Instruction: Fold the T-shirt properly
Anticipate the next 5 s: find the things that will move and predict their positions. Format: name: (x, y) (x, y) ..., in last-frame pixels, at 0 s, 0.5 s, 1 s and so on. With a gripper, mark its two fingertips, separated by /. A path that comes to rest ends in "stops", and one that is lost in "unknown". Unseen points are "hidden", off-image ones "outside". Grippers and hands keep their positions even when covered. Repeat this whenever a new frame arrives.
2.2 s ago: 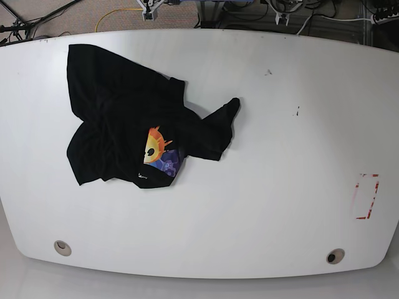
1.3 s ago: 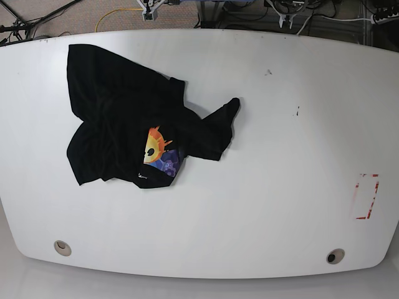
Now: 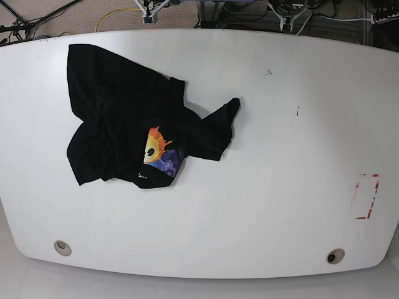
robot's left gripper: (287, 12)/(276, 11) (290, 14)/(277, 12) (294, 8)/(280, 6) (299, 11)/(285, 9) (300, 18)/(286, 15) (302, 12)/(287, 9) (308, 12)/(292, 9) (308, 20)/(291, 16) (309, 20)/(292, 14) (318, 26)/(299, 21) (321, 39)/(302, 34)
robot's right gripper: (165, 6)/(163, 6) (165, 5)/(162, 5) outside outside outside outside outside outside outside (110, 3)/(106, 3) (106, 17)/(103, 17)

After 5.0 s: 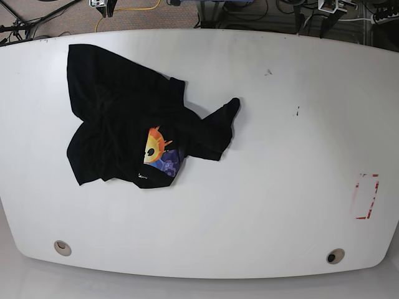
robot's left gripper: (321, 39)/(302, 34) (323, 48)/(304, 44) (325, 61)/(305, 57) (327, 75)/(305, 72) (329, 84)/(303, 80) (328, 88)/(303, 85) (324, 92)/(299, 89) (324, 101)/(298, 98) (325, 107)/(300, 103) stops
robot's right gripper: (106, 17)/(103, 17) (99, 35)/(95, 35) (86, 62)/(83, 62) (100, 92)/(93, 93) (110, 99)/(86, 102) (97, 110)/(72, 110) (88, 133)/(62, 133) (82, 131)/(58, 129) (72, 130)/(50, 129) (76, 131)/(57, 127) (83, 127)/(65, 123)

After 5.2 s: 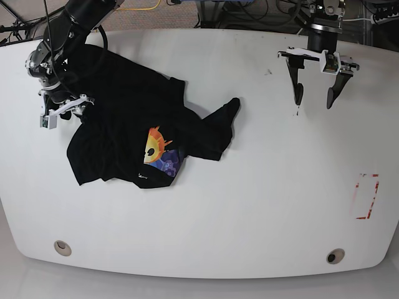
black printed T-shirt: (137, 120) (137, 120) (137, 120) (141, 121) (145, 122) (147, 123) (150, 122) (158, 124) (163, 125) (164, 125) (169, 129)
robot's left gripper: (328, 108)/(301, 104) (326, 107)/(299, 104) (327, 106)/(300, 103) (329, 107)/(302, 104) (328, 108)/(301, 105) (327, 109)/(299, 106) (326, 113)/(299, 110) (320, 114)/(293, 110) (314, 114)/(287, 110) (300, 125)/(274, 118) (273, 130)/(248, 119)
robot's right gripper: (87, 125)/(70, 121) (83, 127)/(67, 121) (88, 135)/(72, 131) (105, 132)/(89, 128) (113, 132)/(101, 129) (111, 134)/(106, 133) (112, 130)/(110, 130) (124, 140)/(123, 140) (123, 146)/(121, 147) (124, 145)/(122, 146) (135, 172)/(133, 173)

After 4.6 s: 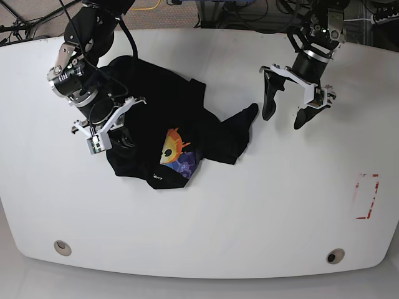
black printed T-shirt: (164, 125) (171, 130) (168, 137) (168, 144) (167, 147) (166, 147) (165, 148) (166, 148) (167, 148) (172, 148) (180, 147)
robot's left gripper: (297, 129)/(270, 121) (268, 133)/(243, 122) (257, 133)/(234, 122) (260, 134)/(238, 125) (257, 136)/(236, 128) (249, 137)/(228, 127) (246, 134)/(225, 125) (236, 132)/(228, 129) (235, 132)/(233, 131) (242, 137)/(241, 136) (256, 132)/(255, 132)
robot's right gripper: (130, 146)/(128, 147) (135, 174)/(133, 175) (125, 181)/(124, 181) (126, 208)/(124, 209) (132, 199)/(130, 200) (130, 201)/(128, 202) (129, 207)/(127, 208) (128, 206)/(126, 207) (125, 205)/(124, 206) (116, 209)/(114, 210) (118, 204)/(116, 205)

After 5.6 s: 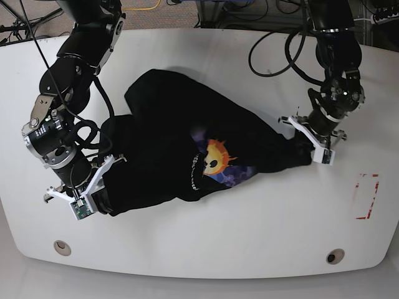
black printed T-shirt: (190, 146) (201, 154) (205, 190) (211, 225) (207, 243) (201, 258) (207, 259) (203, 245) (209, 203) (216, 170) (219, 153)
robot's left gripper: (295, 158)/(294, 158) (310, 198)/(308, 198) (317, 240)/(316, 239) (344, 270)/(342, 269) outside outside outside (368, 293)/(367, 293) (347, 236)/(346, 236) (348, 193)/(347, 193) (344, 168)/(342, 167)
robot's right gripper: (108, 211)/(107, 212) (96, 230)/(94, 230) (83, 262)/(81, 263) (57, 279)/(55, 280) (40, 288)/(38, 288) outside (40, 282)/(39, 282) (44, 269)/(42, 269) (49, 212)/(48, 213) (67, 176)/(66, 177) (74, 155)/(73, 156)

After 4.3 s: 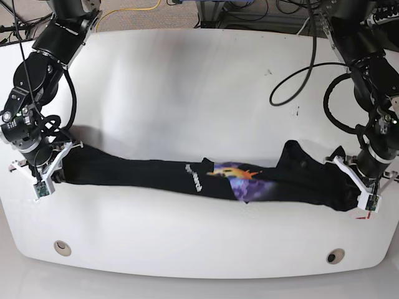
black printed T-shirt: (215, 179) (218, 156) (221, 147) (223, 133) (220, 125) (211, 119) (204, 115) stops
robot's left gripper: (346, 204)/(345, 204) (346, 178)/(345, 178) (341, 153)/(340, 152) (359, 127)/(358, 126) (361, 116)/(359, 115) (372, 102)/(356, 97) (376, 94)/(358, 87) (383, 101)/(366, 93) (367, 112)/(350, 103) (367, 125)/(349, 119) (386, 125)/(368, 119)
robot's right gripper: (60, 184)/(59, 184) (73, 162)/(72, 162) (77, 152)/(75, 152) (89, 120)/(88, 120) (92, 106)/(91, 107) (95, 96)/(93, 97) (109, 81)/(92, 86) (118, 78)/(93, 86) (116, 89)/(87, 98) (123, 96)/(95, 107) (116, 117)/(89, 126)

